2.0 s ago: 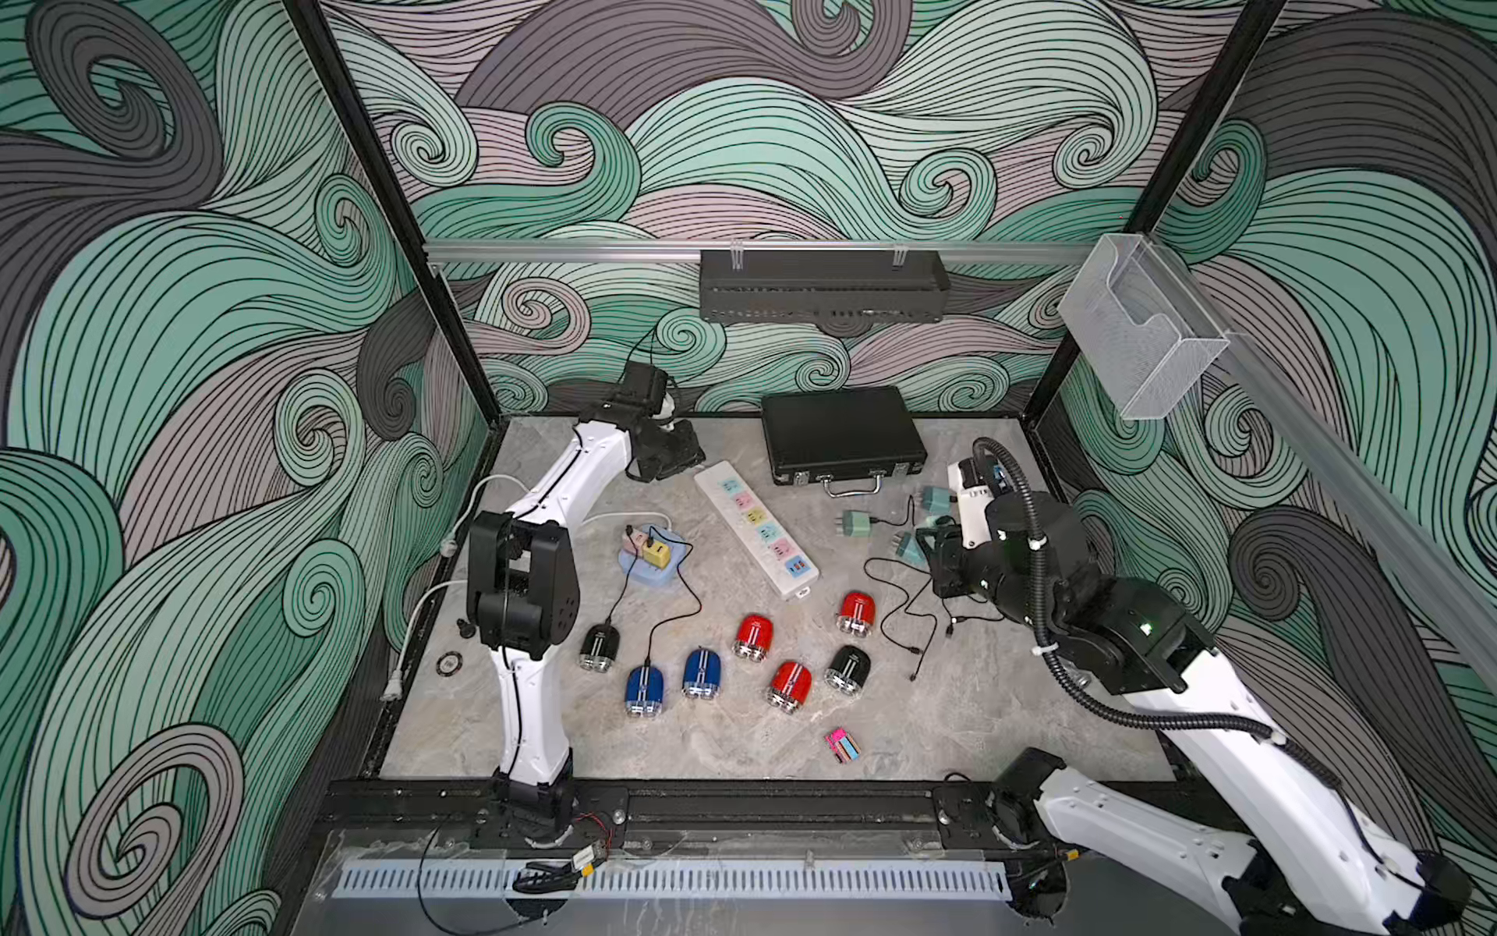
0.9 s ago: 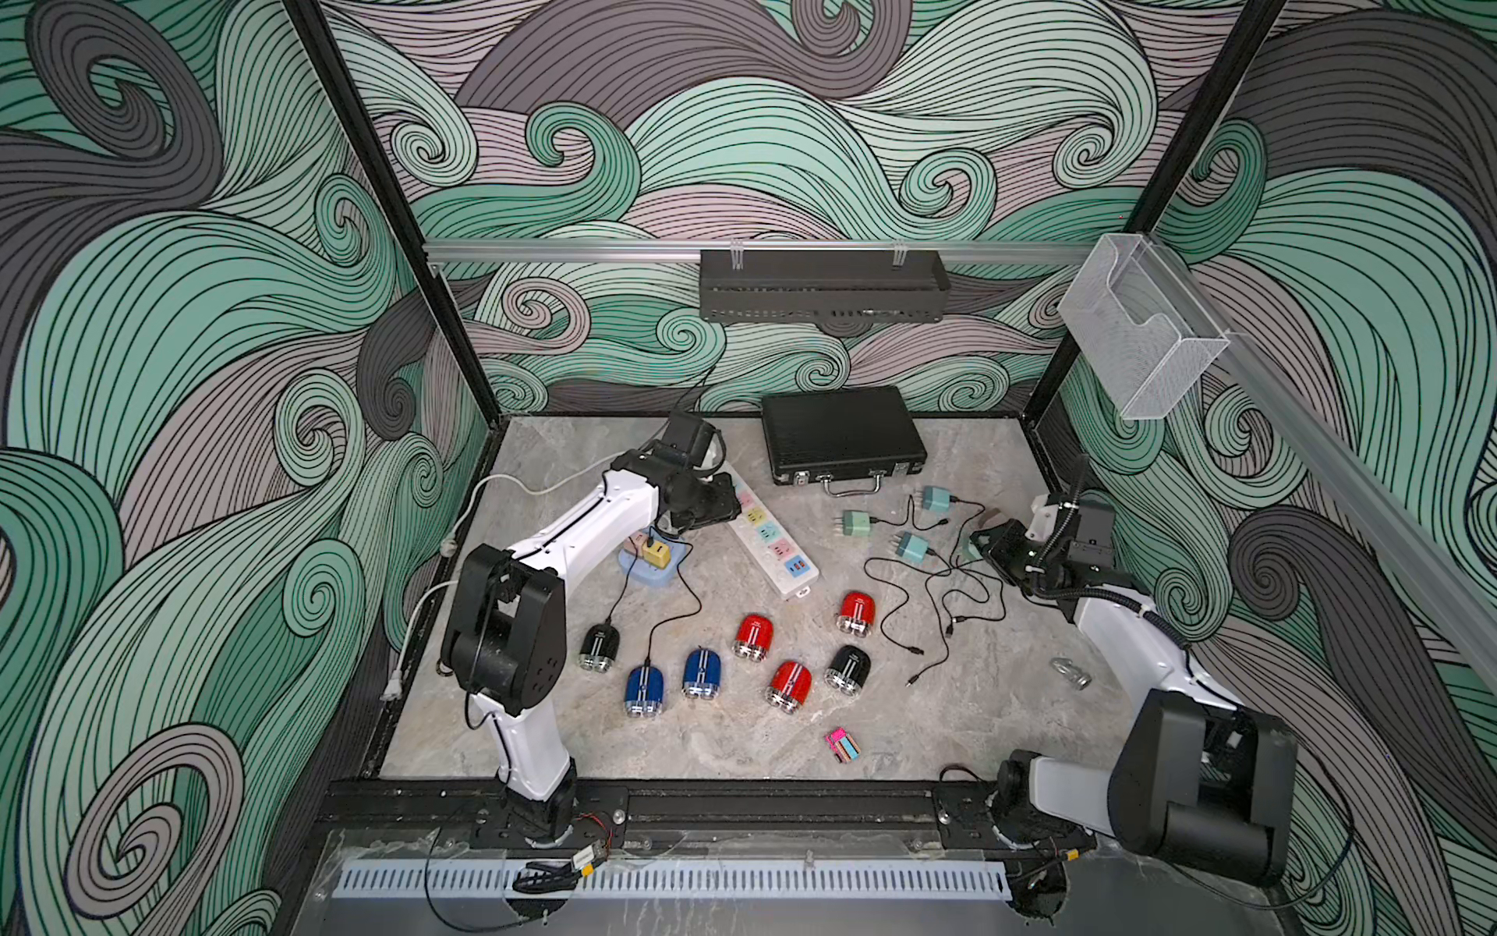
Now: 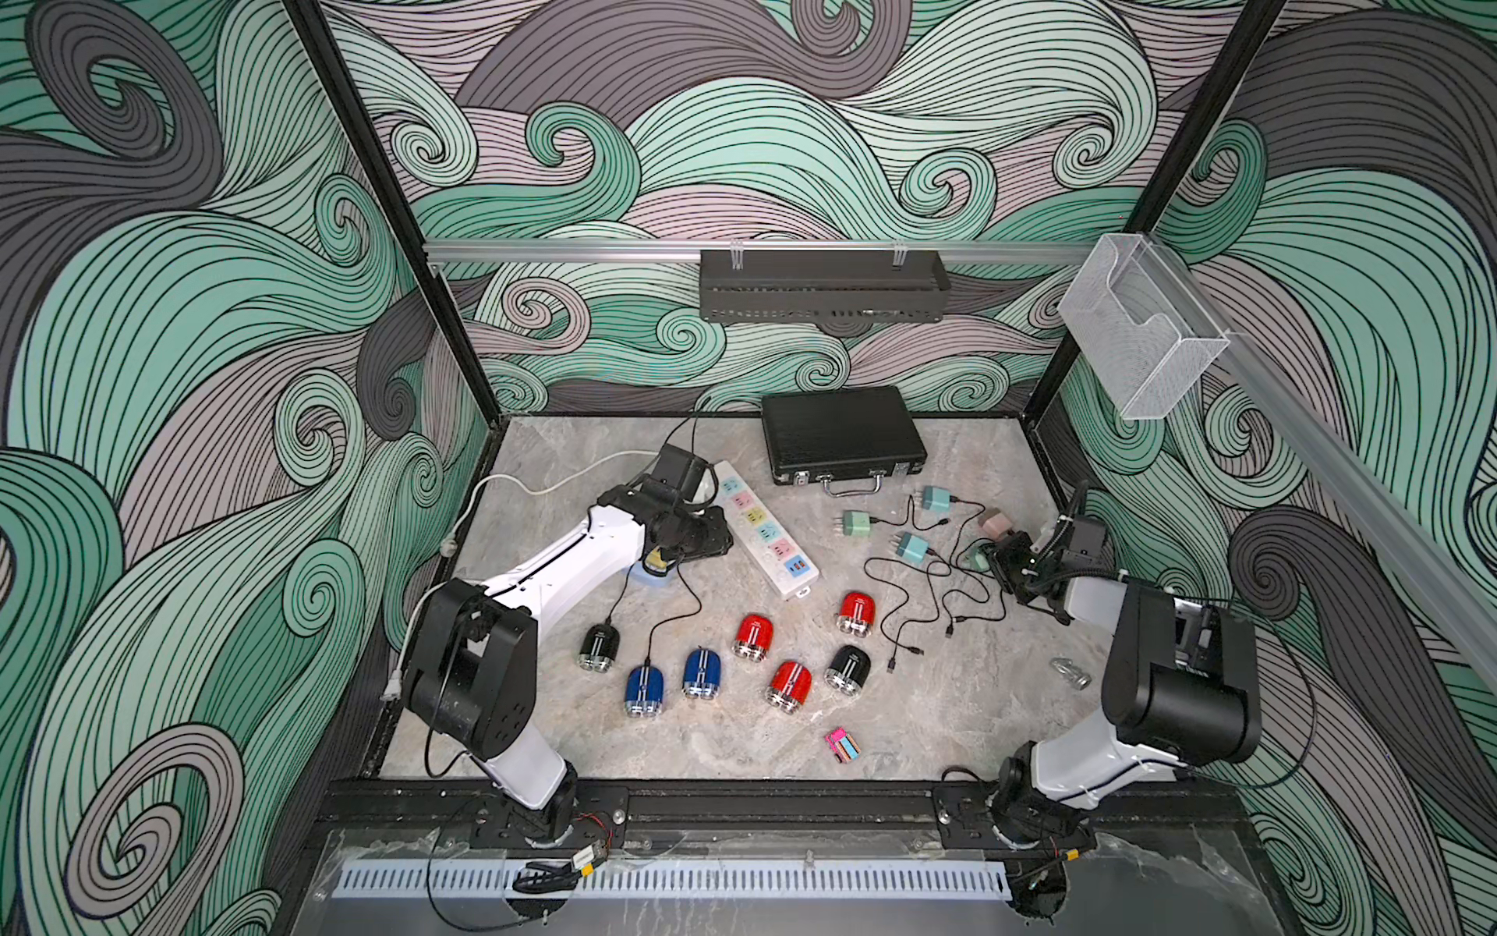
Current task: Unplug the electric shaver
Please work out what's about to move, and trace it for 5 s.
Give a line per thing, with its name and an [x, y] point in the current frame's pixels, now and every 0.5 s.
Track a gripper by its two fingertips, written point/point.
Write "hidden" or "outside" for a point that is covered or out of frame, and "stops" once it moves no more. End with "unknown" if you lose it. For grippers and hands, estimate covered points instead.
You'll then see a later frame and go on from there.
robot's left gripper: [713, 547]/[733, 543] [711, 555]/[732, 552] [711, 556]/[732, 552] [708, 553]/[729, 549] [696, 552]/[722, 548] [661, 570]/[705, 564] [642, 601]/[686, 593] [627, 647]/[673, 639] [620, 684]/[666, 677] [625, 690]/[668, 685] [624, 701]/[666, 696]
robot's right gripper: [981, 548]/[988, 560] [980, 549]/[986, 561] [980, 548]/[993, 572] [997, 557]/[1012, 585] [987, 551]/[1005, 577] [915, 519]/[942, 532] [848, 535]/[878, 537] [805, 563]/[834, 559] [788, 582]/[817, 576] stops

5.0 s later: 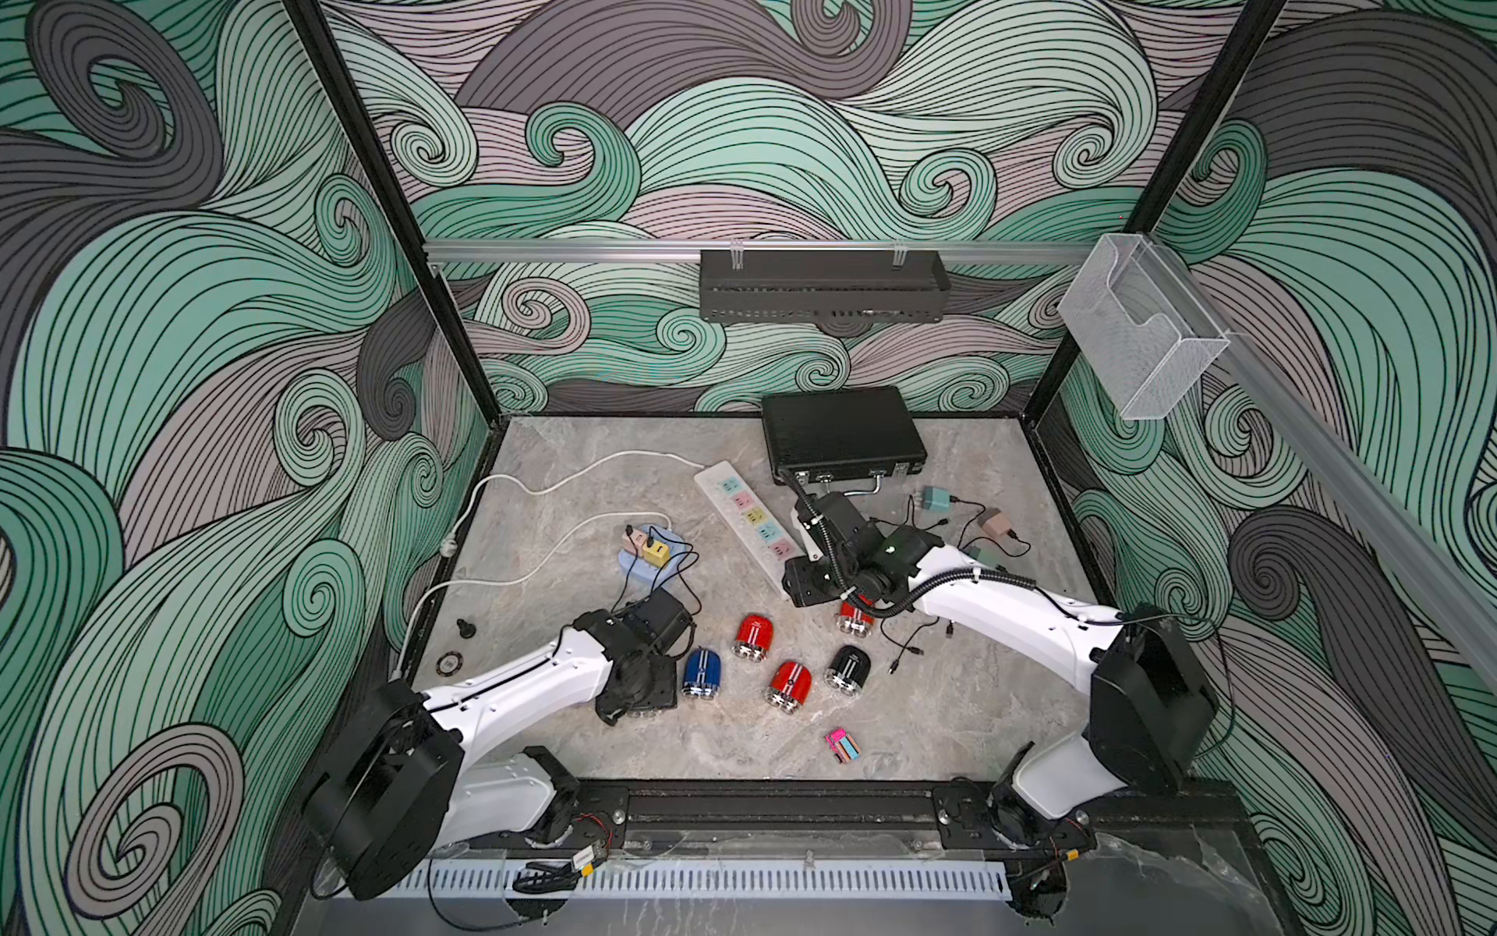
robot's left gripper: [624, 701]/[666, 696] [625, 702]/[665, 698] [628, 702]/[662, 699] [628, 701]/[662, 699] [634, 686]/[667, 684] [642, 677]/[676, 675] [654, 668]/[686, 667] stops
robot's right gripper: [784, 585]/[813, 578] [783, 587]/[811, 581] [782, 587]/[810, 581] [775, 586]/[802, 581] [749, 586]/[774, 583] [707, 603]/[728, 604] [673, 615]/[692, 617] [662, 616]/[677, 619] [655, 620]/[663, 622] stops

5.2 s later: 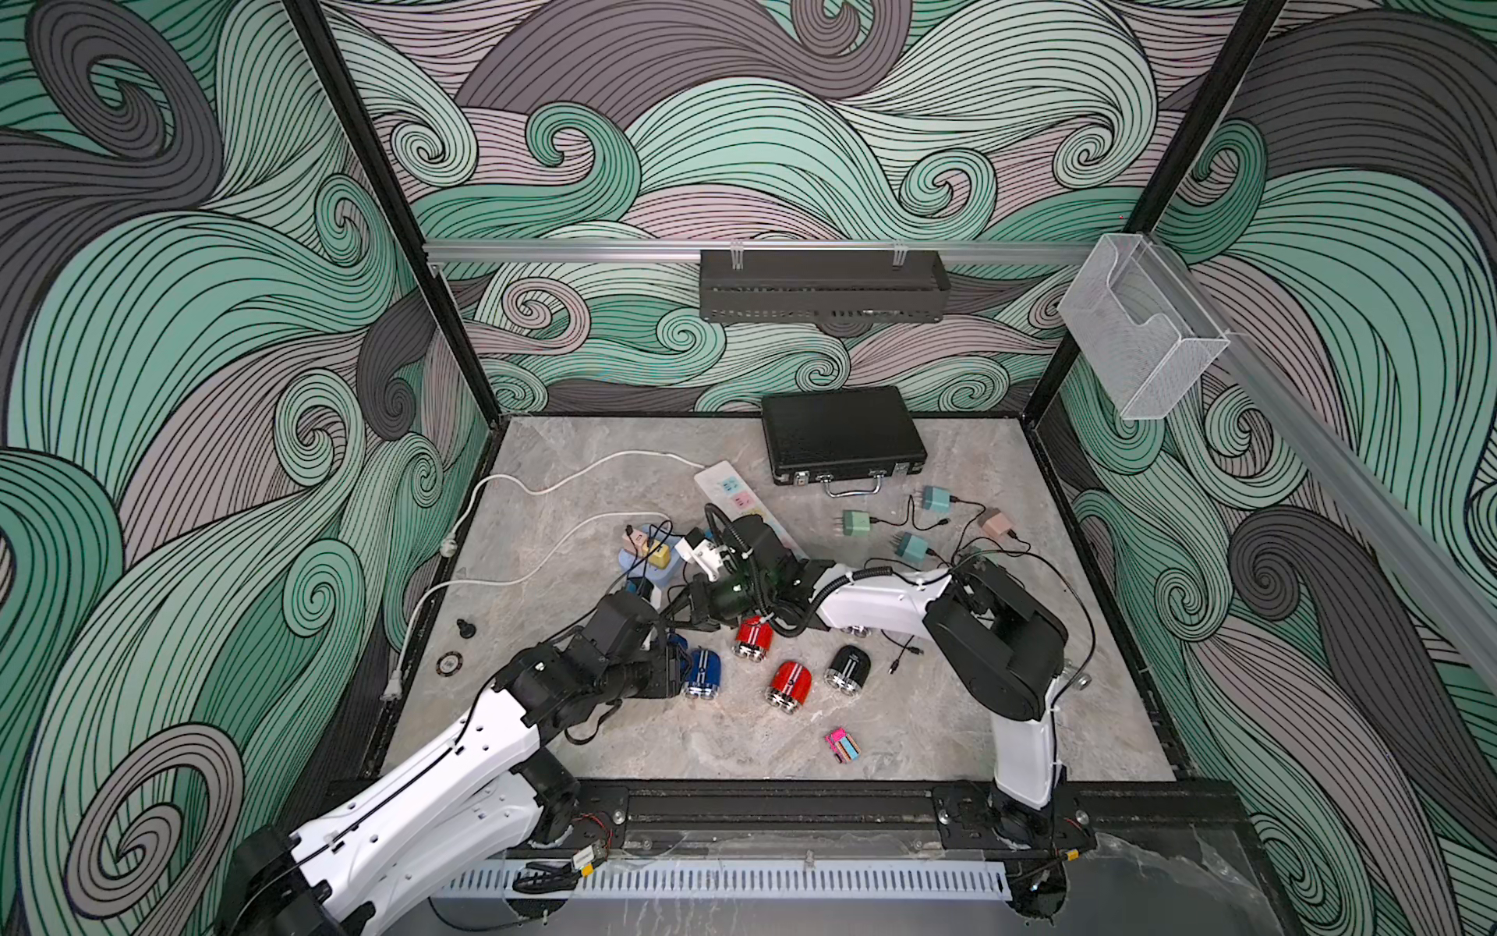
blue electric shaver: [671, 658] [674, 651] [676, 643] hidden hidden hidden hidden hidden hidden hidden [636, 709]
robot's left gripper: [656, 664]/[688, 663] [661, 659]/[692, 658] [663, 652]/[694, 651] [649, 671]/[682, 669] [636, 677]/[669, 674] [627, 692]/[661, 687] [620, 713]/[654, 707] [622, 719]/[656, 713] [623, 721]/[657, 715] [619, 721]/[658, 714] [619, 699]/[660, 692]
robot's right gripper: [660, 620]/[662, 620] [666, 614]/[668, 614] [666, 605]/[668, 605] [684, 568]/[686, 569] [696, 576]/[698, 576] [704, 613]/[706, 614] [700, 624]/[702, 625] [705, 627]/[708, 628] [707, 627]/[715, 627] [712, 620]/[727, 619] [717, 612]/[733, 609]

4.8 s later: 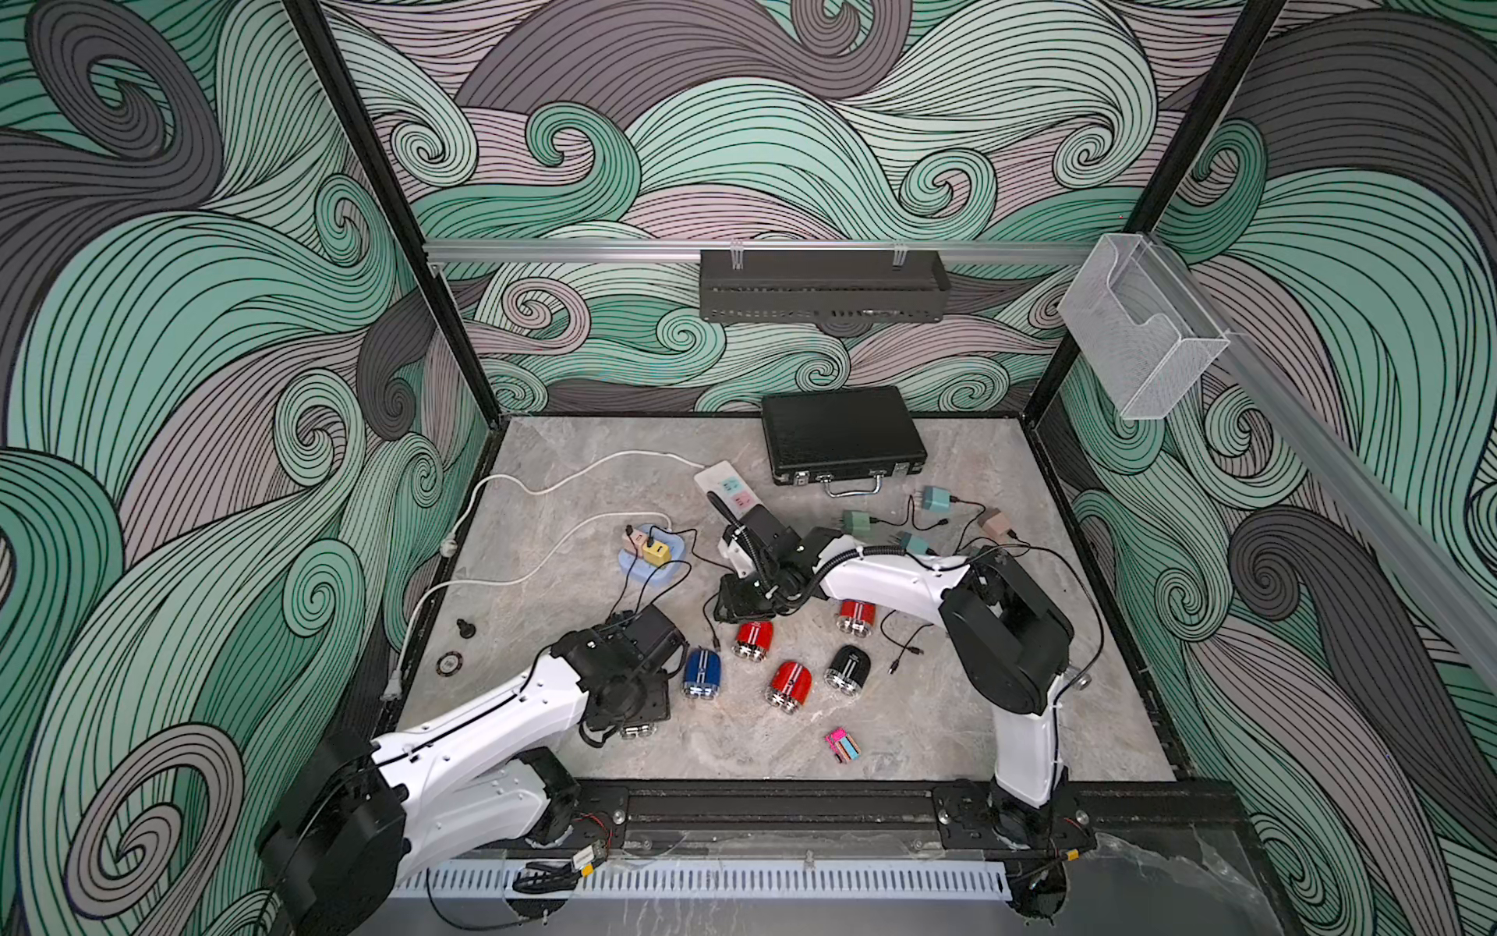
robot's left gripper: [618, 711]/[659, 704] [617, 675]/[657, 666] [609, 609]/[642, 590] [606, 574]/[628, 554] [612, 572]/[630, 552] [612, 572]/[628, 553] [615, 578]/[630, 561] stops
robot's right gripper: [716, 616]/[731, 615] [711, 596]/[725, 592] [697, 575]/[709, 568] [677, 570]/[691, 559] [658, 568]/[674, 552] [665, 558]/[685, 539] [660, 560]/[679, 538] [653, 558]/[670, 538] [650, 557]/[662, 543] stops

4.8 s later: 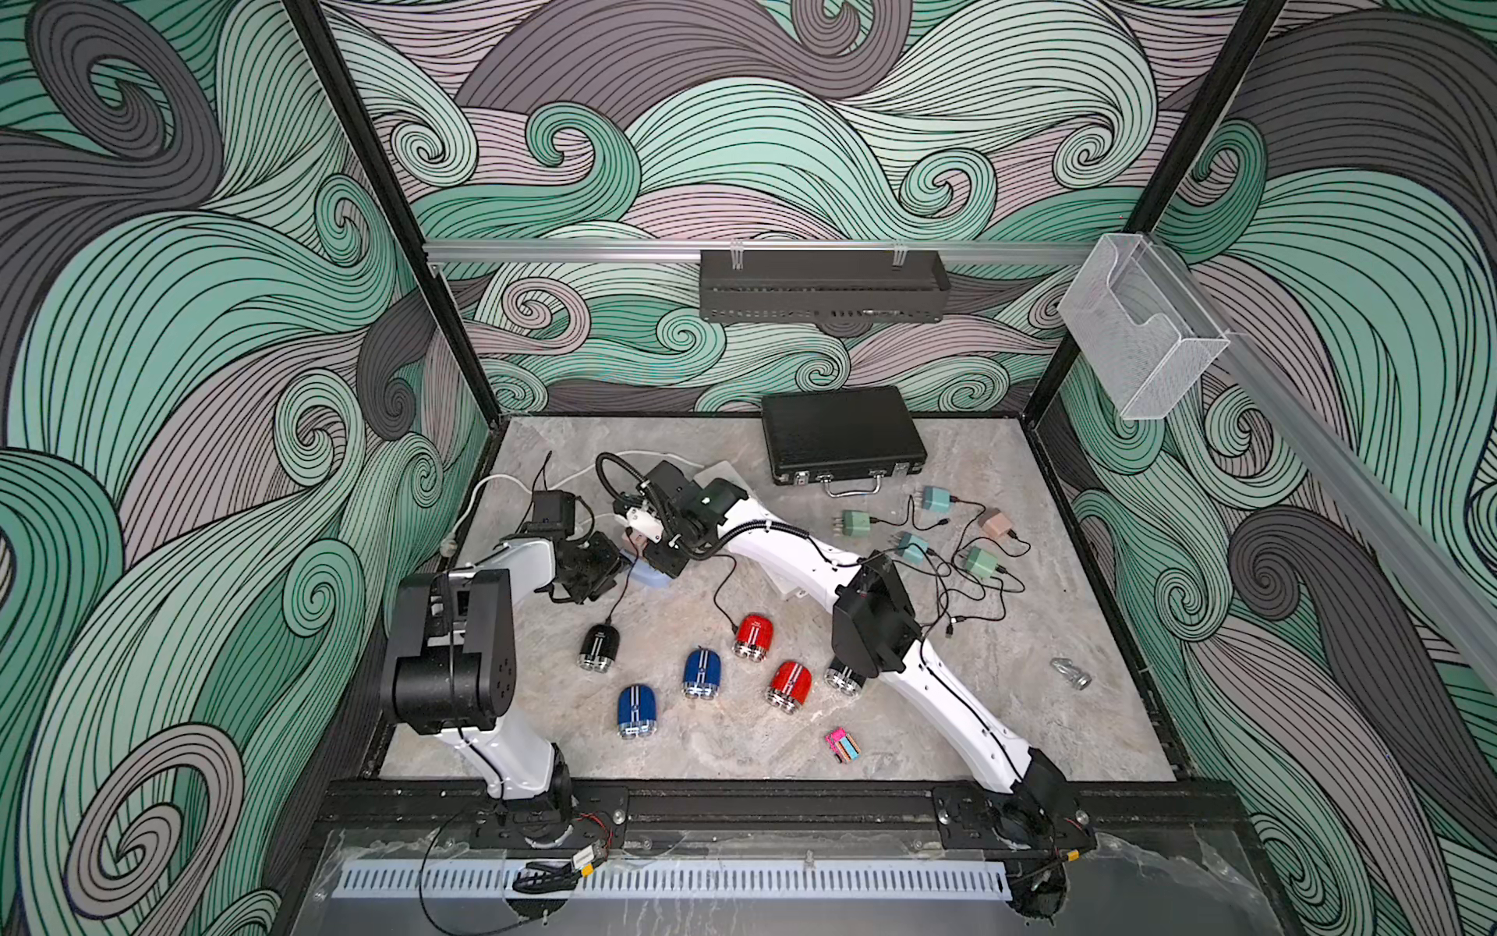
yellow charger plug: hidden hidden hidden hidden hidden hidden hidden hidden [674, 501] [753, 454] hidden
robot's right gripper: [654, 563]/[664, 550] [655, 564]/[663, 552] [656, 563]/[663, 551] [655, 561]/[663, 550] [656, 562]/[664, 551] [656, 561]/[664, 550] [656, 560]/[665, 549] [659, 548]/[667, 537] [676, 515]/[687, 504] [750, 470]/[765, 461] [906, 504]/[924, 501]

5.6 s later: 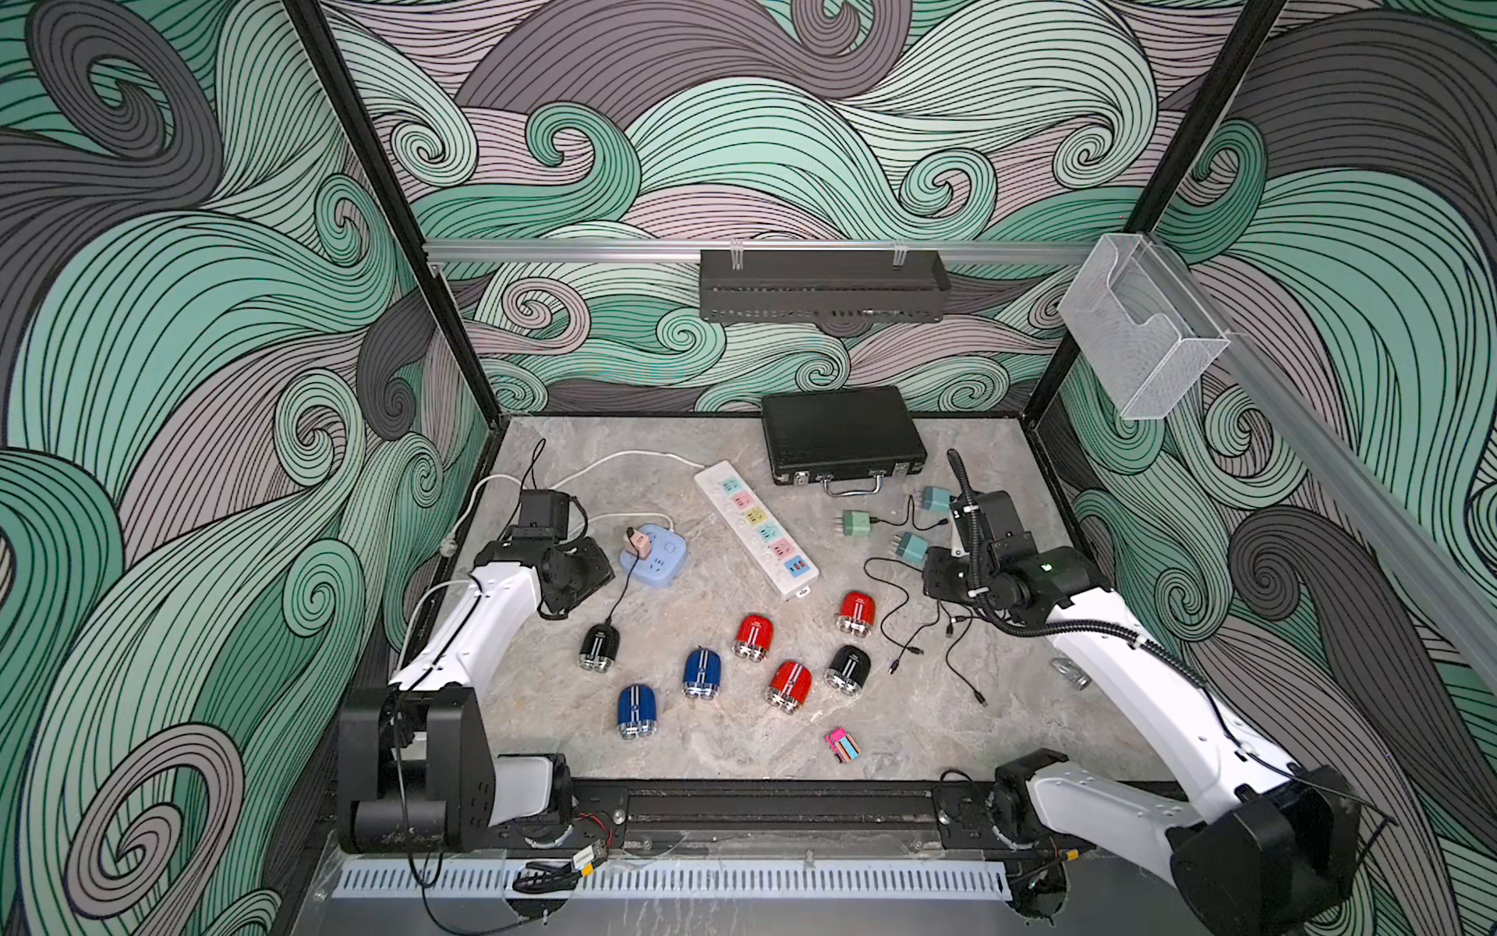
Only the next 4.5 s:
robot's left gripper: [592, 587]/[612, 572] [596, 592]/[617, 577] [607, 602]/[629, 588] [608, 602]/[631, 588] [604, 606]/[628, 592] [599, 604]/[624, 590] [591, 608]/[624, 592] [585, 625]/[625, 605] [583, 640]/[625, 618] [585, 641]/[627, 620]
robot's right gripper: [927, 574]/[943, 578] [904, 574]/[914, 582] [898, 569]/[905, 578] [895, 581]/[902, 590] [898, 582]/[912, 599] [914, 585]/[931, 602] [895, 556]/[916, 568] [861, 548]/[885, 554] [824, 547]/[849, 548] [799, 564]/[825, 562]

